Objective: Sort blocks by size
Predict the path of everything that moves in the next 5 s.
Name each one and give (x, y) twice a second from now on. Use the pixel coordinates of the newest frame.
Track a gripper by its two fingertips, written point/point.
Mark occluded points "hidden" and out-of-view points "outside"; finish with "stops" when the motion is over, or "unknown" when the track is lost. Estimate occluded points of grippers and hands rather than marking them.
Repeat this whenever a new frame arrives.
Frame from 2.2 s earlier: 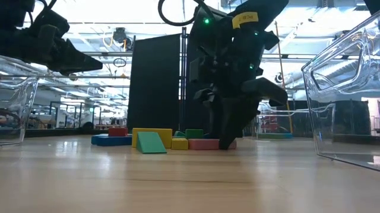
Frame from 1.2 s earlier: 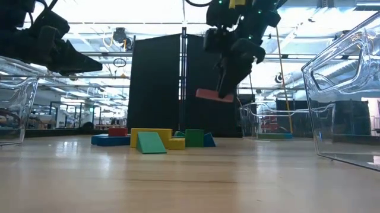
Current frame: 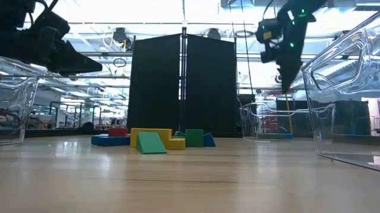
long red rectangular block: (281, 92) (295, 107) (299, 113) (297, 114) (296, 121) (299, 134) (303, 137) stops
robot's right gripper: (285, 94)/(285, 94) (300, 107)/(301, 107) (303, 114)/(304, 114) (300, 114)/(301, 114) (297, 117)/(299, 116) (295, 117)/(298, 116) (291, 116)/(293, 115) (271, 95)/(274, 95) (242, 94)/(246, 94) (193, 97)/(198, 99) (168, 108)/(174, 110)

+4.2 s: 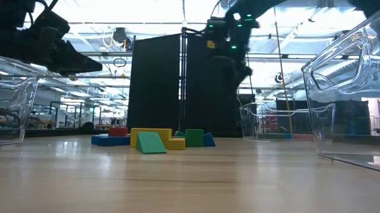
robot's left gripper: (101, 68)/(101, 67) (101, 68)/(101, 67) (101, 71)/(101, 69) (109, 87)/(110, 86) (137, 92)/(136, 92) (149, 110)/(144, 113) (157, 123)/(149, 127) (154, 135)/(144, 138) (153, 137)/(149, 138) (156, 131)/(154, 133) (182, 94)/(181, 97)
robot's right gripper: (223, 95)/(228, 96) (177, 99)/(183, 101) (167, 109)/(172, 111) (194, 90)/(197, 91) (204, 66)/(206, 68) (220, 62)/(221, 63) (249, 80)/(250, 82) (251, 85)/(252, 87) (240, 79)/(241, 81) (228, 86)/(231, 89) (216, 78)/(220, 84)

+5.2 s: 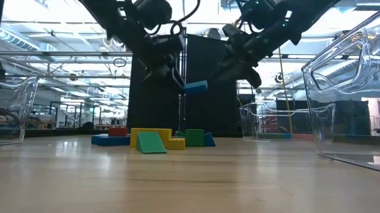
long blue rectangular block: (192, 88) (195, 82) (199, 77) (202, 77) (208, 83) (235, 77) (258, 85) (263, 101) (266, 119) (273, 135) (274, 136)
robot's left gripper: (184, 86)/(182, 91) (188, 78)/(187, 83) (193, 71)/(193, 76) (193, 71)/(193, 76) (187, 78)/(190, 82) (173, 100)/(173, 103) (161, 100)/(162, 103) (143, 98)/(144, 101) (136, 104)/(137, 107) (133, 105)/(135, 109) (121, 114)/(122, 117)
robot's right gripper: (211, 74)/(215, 81) (208, 69)/(211, 77) (207, 67)/(210, 75) (208, 70)/(209, 72) (214, 78)/(216, 80) (244, 69)/(246, 71) (268, 82)/(269, 83) (273, 95)/(274, 96) (267, 110)/(269, 111) (266, 112)/(271, 113) (266, 90)/(271, 92)

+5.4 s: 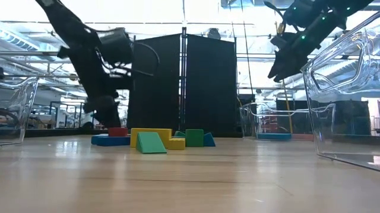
long green rectangular block: hidden hidden hidden hidden (148, 108) (156, 96) (164, 82) (167, 72) (170, 66) (171, 65) (174, 66)
robot's left gripper: (119, 129)/(118, 134) (126, 136)/(122, 140) (119, 139)/(117, 141) (120, 138)/(119, 139) (138, 118)/(136, 116) (156, 92)/(154, 88) (162, 85)/(160, 81) (166, 74)/(162, 69) (168, 72)/(164, 67) (170, 68)/(167, 63) (171, 71)/(168, 66)
robot's right gripper: (268, 78)/(273, 81) (266, 77)/(271, 80) (266, 76)/(270, 80) (261, 70)/(264, 74) (252, 52)/(252, 57) (232, 49)/(229, 45) (212, 58)/(208, 50) (203, 55)/(199, 47) (189, 52)/(185, 44) (184, 64)/(179, 55) (181, 62)/(179, 58)

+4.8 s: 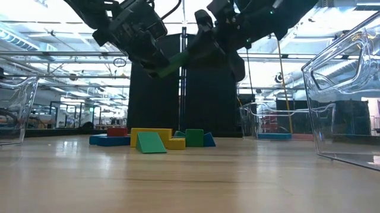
long green rectangular block: (172, 64) (176, 67) (196, 72) (224, 80) (254, 91) (268, 108) (271, 122) (277, 131) stops
robot's left gripper: (171, 70)/(168, 65) (174, 70)/(170, 65) (174, 77)/(172, 73) (159, 81)/(157, 78) (150, 100)/(148, 98) (141, 111)/(139, 110) (142, 112)/(141, 110) (144, 123)/(143, 122) (144, 134)/(147, 132) (148, 136)/(153, 136) (143, 140)/(147, 141)
robot's right gripper: (182, 64)/(179, 57) (182, 64)/(180, 60) (197, 71)/(196, 69) (239, 69)/(238, 68) (261, 82)/(261, 82) (271, 103)/(272, 103) (275, 111)/(278, 111) (278, 103)/(282, 102) (281, 90)/(285, 90) stops

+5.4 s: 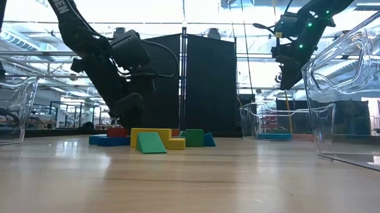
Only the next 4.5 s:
long blue rectangular block: hidden hidden (160, 128) (163, 125) (173, 113) (186, 93) (195, 80) (197, 79) (197, 79) (201, 82)
robot's left gripper: (144, 141)/(145, 141) (149, 138)/(149, 138) (155, 132)/(156, 132) (157, 131)/(157, 131) (171, 117)/(171, 118) (191, 91)/(191, 91) (195, 83)/(195, 83) stops
robot's right gripper: (281, 90)/(285, 90) (261, 82)/(265, 83) (248, 71)/(252, 74) (246, 68)/(249, 73) (234, 62)/(234, 68) (213, 67)/(211, 71) (206, 63)/(205, 67) (202, 68)/(201, 71) (202, 69)/(202, 70) (205, 75)/(205, 76)

